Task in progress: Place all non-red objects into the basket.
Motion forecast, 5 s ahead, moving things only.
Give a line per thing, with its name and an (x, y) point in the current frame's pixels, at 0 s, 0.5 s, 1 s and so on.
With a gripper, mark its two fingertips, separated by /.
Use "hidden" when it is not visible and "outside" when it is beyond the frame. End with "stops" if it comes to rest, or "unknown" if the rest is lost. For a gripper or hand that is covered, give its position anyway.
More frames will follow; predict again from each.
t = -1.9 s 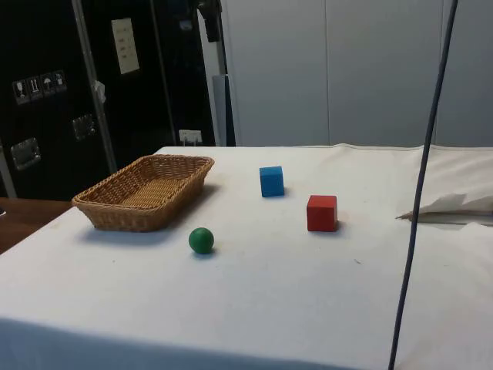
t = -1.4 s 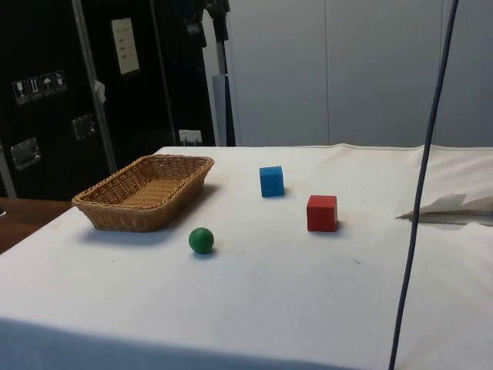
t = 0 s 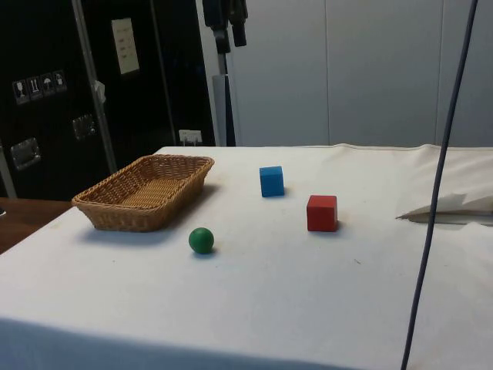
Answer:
robot gripper: (224, 52)/(240, 45) (233, 51)/(246, 45) (249, 52)/(260, 49) (260, 67)/(268, 63) (268, 84)/(274, 79) (263, 105)/(268, 97) (260, 121)/(265, 111) (258, 138)/(262, 126) (258, 152)/(261, 138) (263, 155)/(265, 141) (267, 160)/(268, 147)

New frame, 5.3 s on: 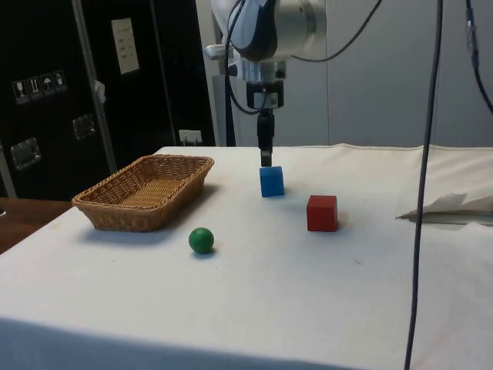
blue cube: (272, 181) (272, 181) (272, 181) (272, 181) (271, 182) (265, 171) (255, 151) (240, 132) (215, 121) (187, 119) (170, 133)
robot gripper: (267, 166)/(268, 153) (269, 172)/(270, 158) (271, 179)/(271, 165) (272, 187)/(272, 172) (272, 190)/(271, 176) (265, 177)/(266, 166) (255, 157)/(257, 147) (238, 138)/(242, 129) (213, 126)/(219, 118) (184, 125)/(193, 116) (166, 140)/(176, 130)

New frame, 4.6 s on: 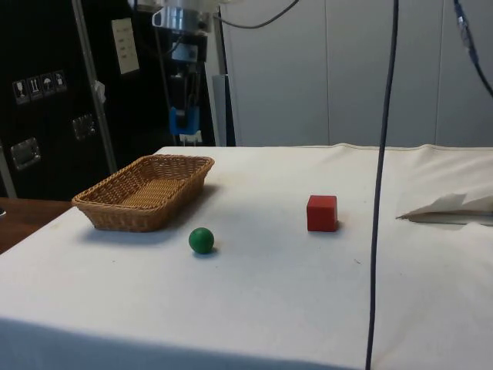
blue cube: (184, 120) (166, 136) (164, 157) (161, 171) (159, 182) stops
robot gripper: (181, 126)/(190, 118) (163, 143)/(173, 133) (161, 165)/(170, 154) (158, 172)/(170, 160) (156, 176)/(171, 163) (160, 167)/(176, 155) (166, 160)/(181, 149) (171, 156)/(185, 145) (176, 158)/(190, 147) (177, 165)/(191, 153) (178, 176)/(192, 162)

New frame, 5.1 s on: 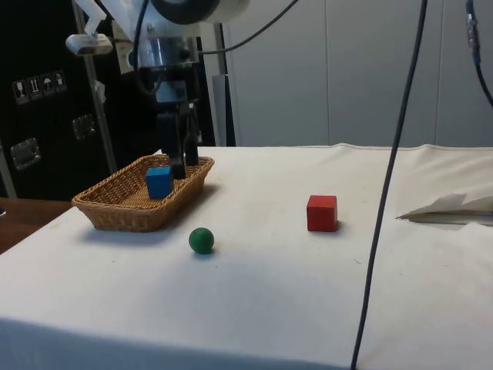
green ball: (201, 240) (201, 240) (201, 240) (201, 240) (201, 240) (201, 240) (201, 241) (194, 219) (185, 197) (162, 173) (134, 177)
robot gripper: (179, 178)/(193, 164) (183, 194)/(196, 178) (187, 211)/(199, 192) (190, 227)/(201, 207) (191, 245)/(202, 223) (193, 257)/(203, 234) (194, 258)/(203, 238) (187, 236)/(196, 219) (176, 212)/(187, 197) (153, 187)/(166, 174) (124, 191)/(139, 177)

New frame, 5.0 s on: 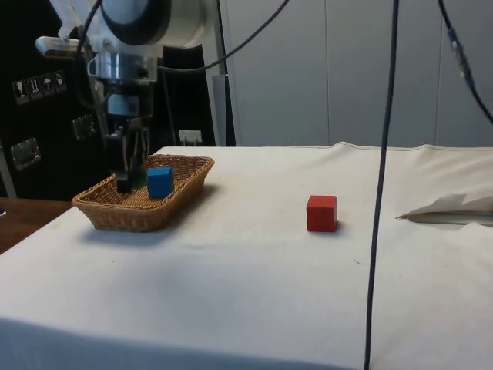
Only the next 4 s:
green ball: (134, 177) (116, 183) (118, 185) (129, 189) (140, 195) (151, 201) (155, 203) stops
robot gripper: (124, 191)/(139, 177) (105, 197)/(121, 183) (109, 199)/(124, 186) (119, 201)/(132, 188) (121, 198)/(136, 185) (123, 195)/(140, 182) (132, 188)/(150, 176) (146, 178)/(163, 167) (159, 168)/(176, 158)

